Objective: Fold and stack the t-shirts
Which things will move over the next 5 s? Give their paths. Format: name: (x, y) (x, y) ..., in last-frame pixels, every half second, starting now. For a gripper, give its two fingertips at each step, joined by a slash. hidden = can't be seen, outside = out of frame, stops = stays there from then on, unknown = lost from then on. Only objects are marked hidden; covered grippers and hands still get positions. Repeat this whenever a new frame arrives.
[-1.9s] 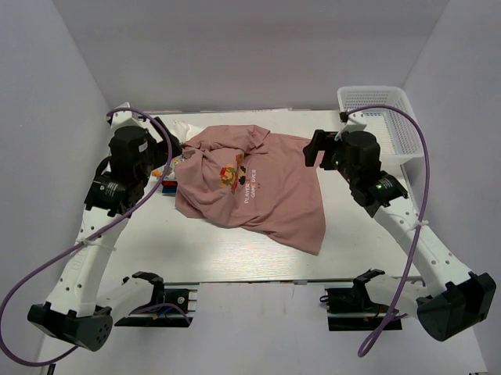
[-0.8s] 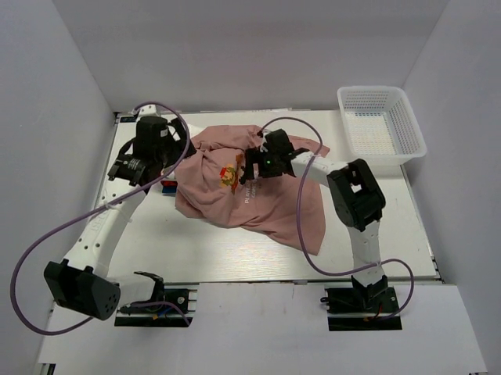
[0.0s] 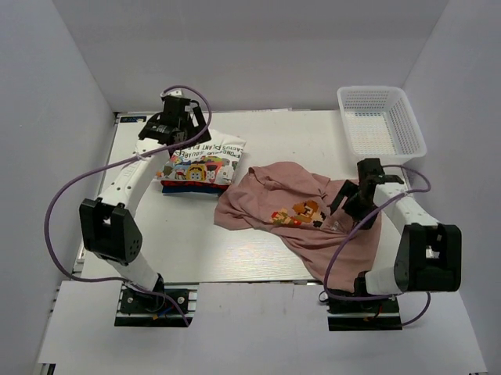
pink t-shirt with pixel-art print: (308, 216) (308, 216) (308, 216) (308, 216) (308, 216) (308, 216) (308, 216) (308, 216) (306, 215) (305, 214) (302, 199)
stack of folded t-shirts with white printed top: (200, 159) (201, 162) (175, 147) (133, 139) (130, 137) stops
robot's left gripper: (181, 145)/(205, 137) (184, 166)/(207, 160) (147, 146)/(166, 134) (112, 143)/(128, 129) (116, 129)/(135, 116) (222, 95)/(247, 98) (246, 167)/(265, 174) (257, 181)/(257, 181) (244, 168)/(244, 168) (240, 164)/(261, 171) (249, 173)/(263, 180)
robot's right gripper: (332, 214)/(354, 227) (335, 176)/(357, 188) (336, 176)/(357, 187) (336, 172)/(358, 183) (336, 160)/(359, 169) (357, 175)/(378, 190) (377, 181)/(397, 199) (372, 188)/(391, 204) (356, 200)/(361, 202) (354, 185)/(354, 185) (358, 184)/(358, 184)

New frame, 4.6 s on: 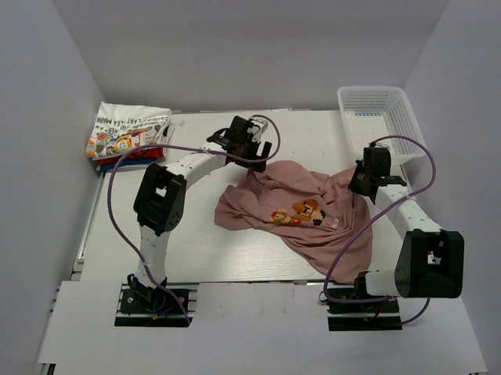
pink t-shirt with pixel-art print: (305, 214) (301, 195) (298, 177) (310, 133) (275, 150) (265, 177) (265, 180) (265, 180) (266, 180) (267, 179) (267, 176)
robot's left gripper: (244, 161)/(264, 169) (256, 180)/(259, 181) (260, 140)/(260, 140) (193, 74)/(193, 74) (159, 85)/(159, 85) (172, 162)/(196, 157) (165, 213)/(188, 199) (176, 244)/(195, 229) (192, 229)/(192, 229) (191, 216)/(191, 216) (192, 205)/(192, 205)
robot's right gripper: (354, 186)/(354, 186) (358, 184)/(358, 184) (366, 146)/(366, 146) (424, 87)/(424, 87) (395, 89)/(395, 89) (322, 158)/(345, 162) (328, 190)/(353, 196) (306, 237)/(331, 236) (313, 249)/(335, 246) (321, 235)/(321, 235) (310, 183)/(310, 183)

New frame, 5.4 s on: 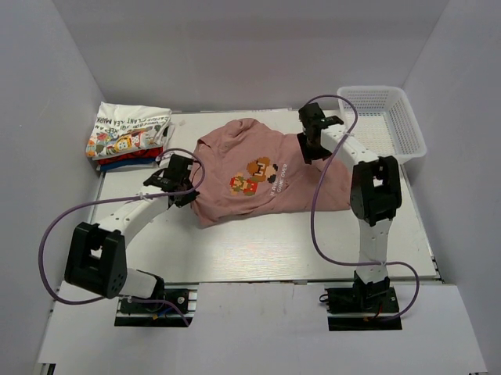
pink t-shirt with pixel-art print: (267, 173) (267, 173) (267, 173) (267, 173) (267, 173) (274, 157) (265, 119) (249, 112) (254, 154) (237, 213) (235, 221)
robot's left gripper: (191, 198)/(191, 198) (190, 198)/(190, 198) (189, 199)/(189, 199) (188, 198)/(188, 198) (188, 199)/(188, 199) (182, 166)/(182, 166) (144, 72)/(144, 72) outside outside (173, 145)/(192, 145) (164, 142)/(189, 139)
robot's right gripper: (312, 162)/(323, 159) (308, 167)/(324, 164) (304, 169)/(317, 167) (305, 169)/(316, 168) (310, 172)/(310, 172) (330, 137)/(330, 137) (392, 73)/(392, 73) (473, 49)/(473, 49) (409, 43)/(409, 43) (321, 157)/(341, 157) (304, 154)/(327, 151)

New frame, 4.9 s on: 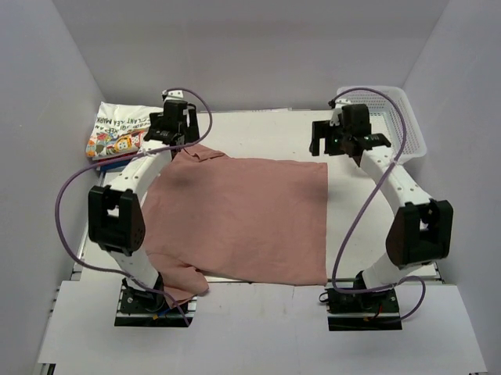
pink t-shirt with pixel-art print: (235, 221) (235, 221) (243, 206) (250, 188) (254, 177) (254, 177) (254, 177) (254, 177) (255, 175) (255, 171) (256, 161)
robot's left gripper: (164, 137)/(190, 134) (173, 169)/(197, 166) (190, 162)/(212, 159) (209, 132)/(228, 128) (200, 122)/(223, 118) (177, 233)/(199, 219) (184, 258)/(196, 249) (192, 253)/(192, 253) (196, 235)/(196, 235) (203, 210)/(203, 210) (207, 156)/(207, 156)
robot's right gripper: (310, 149)/(333, 147) (291, 190)/(312, 188) (298, 175)/(320, 176) (309, 144)/(330, 145) (300, 123)/(323, 121) (313, 165)/(336, 173) (325, 198)/(347, 210) (332, 212)/(354, 225) (332, 221)/(347, 230) (340, 222)/(340, 222) (339, 183)/(339, 183)

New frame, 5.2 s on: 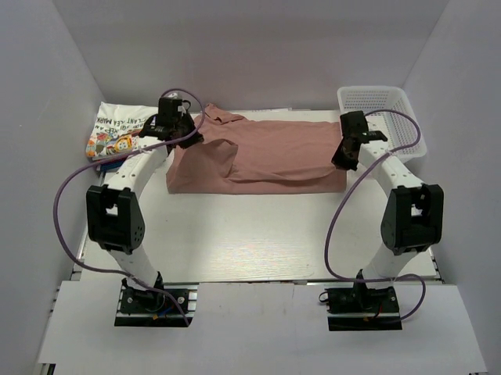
pink t-shirt with pixel-art print: (256, 155) (255, 152) (255, 152) (255, 152) (252, 153) (252, 155) (263, 167) (265, 172) (258, 180) (239, 202) (239, 202)
robot's left gripper: (202, 138)/(202, 138) (192, 124)/(207, 115) (190, 147)/(209, 137) (190, 176)/(209, 166) (186, 177)/(206, 167) (183, 186)/(204, 176) (177, 230)/(199, 216) (191, 168)/(211, 157) (188, 189)/(209, 179) (168, 226)/(191, 212) (162, 164)/(182, 151)
robot's right gripper: (340, 167)/(340, 167) (331, 149)/(349, 156) (306, 164)/(328, 169) (297, 164)/(317, 170) (305, 130)/(324, 137) (299, 163)/(320, 169) (308, 201)/(330, 208) (306, 178)/(328, 184) (308, 183)/(330, 190) (310, 191)/(332, 198) (299, 135)/(321, 142)

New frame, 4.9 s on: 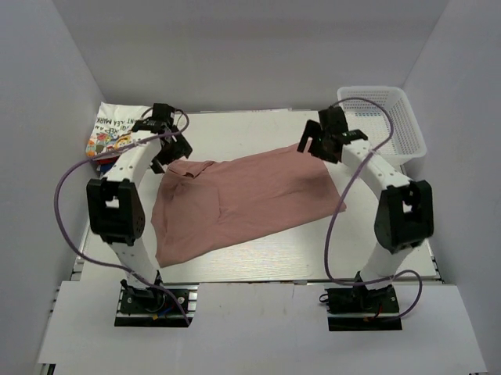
pink t-shirt with pixel-art print: (239, 202) (239, 202) (239, 202) (239, 202) (239, 202) (240, 206) (245, 212) (244, 216) (244, 217) (245, 217) (257, 205)
robot's left gripper: (164, 171)/(185, 158) (162, 161)/(180, 152) (169, 167)/(178, 162) (176, 163)/(176, 163) (176, 160)/(176, 160) (178, 181)/(178, 181) (181, 220)/(181, 220) (177, 254)/(190, 242) (176, 222)/(196, 206) (185, 220)/(204, 205) (231, 148)/(247, 137)
robot's right gripper: (301, 150)/(322, 157) (295, 127)/(316, 132) (294, 133)/(314, 137) (295, 141)/(314, 144) (306, 144)/(306, 144) (314, 145)/(314, 145) (317, 153)/(317, 153) (324, 174)/(330, 175) (313, 161)/(336, 166) (297, 183)/(317, 188) (287, 241)/(309, 239)

